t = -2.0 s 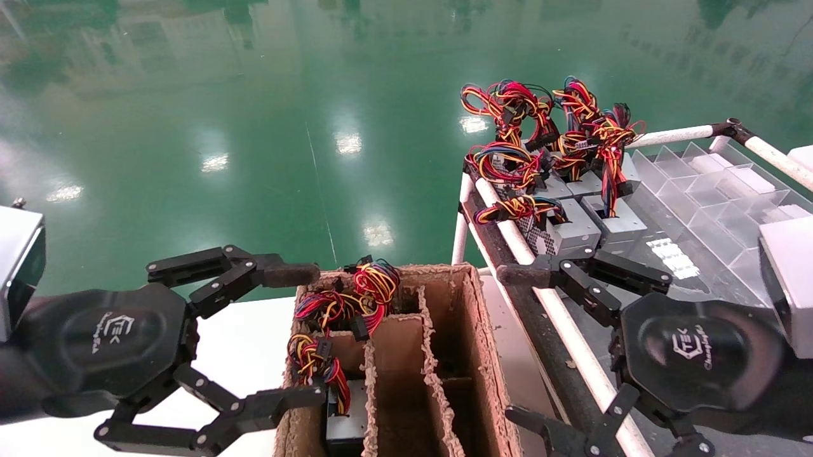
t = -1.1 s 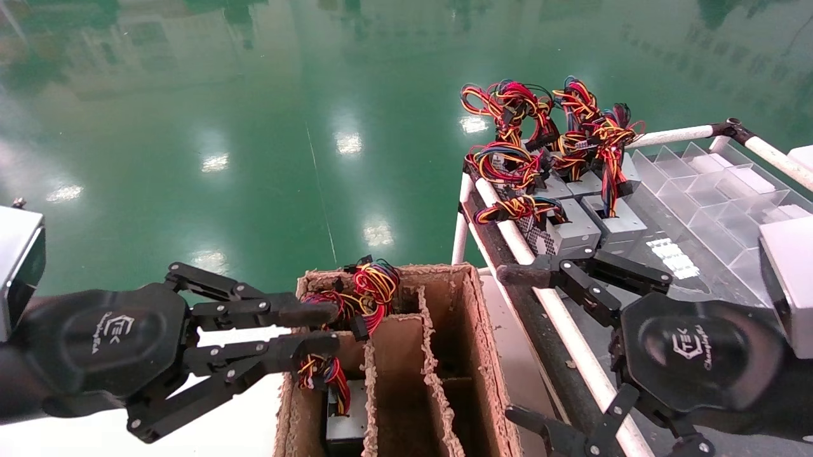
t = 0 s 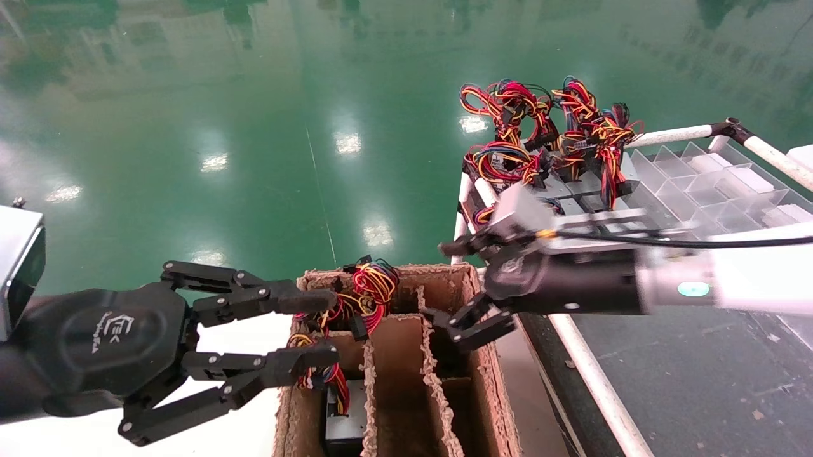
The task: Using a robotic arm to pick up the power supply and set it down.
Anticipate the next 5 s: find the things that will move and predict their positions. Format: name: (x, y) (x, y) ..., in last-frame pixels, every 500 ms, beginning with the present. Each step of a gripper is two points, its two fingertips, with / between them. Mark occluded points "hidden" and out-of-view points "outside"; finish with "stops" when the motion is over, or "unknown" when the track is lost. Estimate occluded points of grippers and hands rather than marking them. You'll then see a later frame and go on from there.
gray power supply with colored cables: (387, 316) (387, 316) (386, 318) (384, 320) (387, 313) (390, 304) (398, 271) (432, 160) (533, 88) (727, 91) (731, 127)
robot's left gripper: (337, 343)/(336, 314) (328, 373)/(329, 290) (314, 400)/(317, 272) (308, 409)/(312, 267) stops
robot's right gripper: (422, 317)/(443, 264) (380, 320)/(399, 272) (366, 314)/(381, 276) (368, 314)/(375, 296) (370, 305)/(371, 301) (374, 283)/(375, 281) (389, 211)/(390, 209) (431, 35)/(432, 33) outside outside outside

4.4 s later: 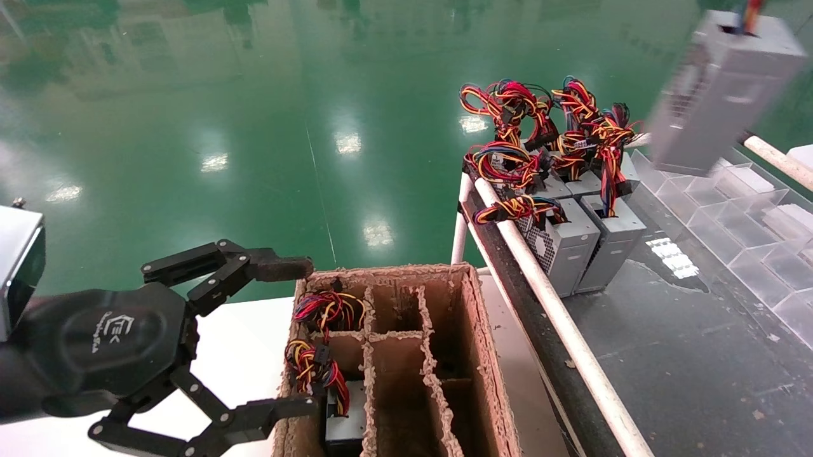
gray power supply with colored cables: (727, 84) (730, 120) (733, 156) (725, 186) (697, 207) (684, 203) (671, 199) (648, 199) (640, 199) stops
robot's right gripper: outside outside outside outside (766, 89)/(768, 88) (709, 94)/(711, 93) (703, 99)/(705, 99) (672, 110)/(674, 109) (653, 108)/(655, 108) (659, 111)/(667, 109) (678, 95)/(703, 86)

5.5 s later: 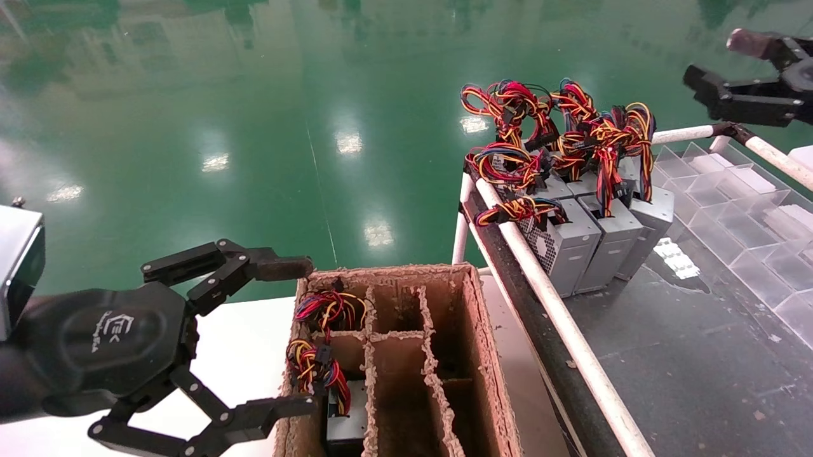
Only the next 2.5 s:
robot's right gripper: (679, 70)/(721, 48) (632, 106)/(672, 71) (578, 171)/(608, 121) (523, 285)/(541, 209) (487, 432)/(493, 311) (488, 428)/(494, 309)

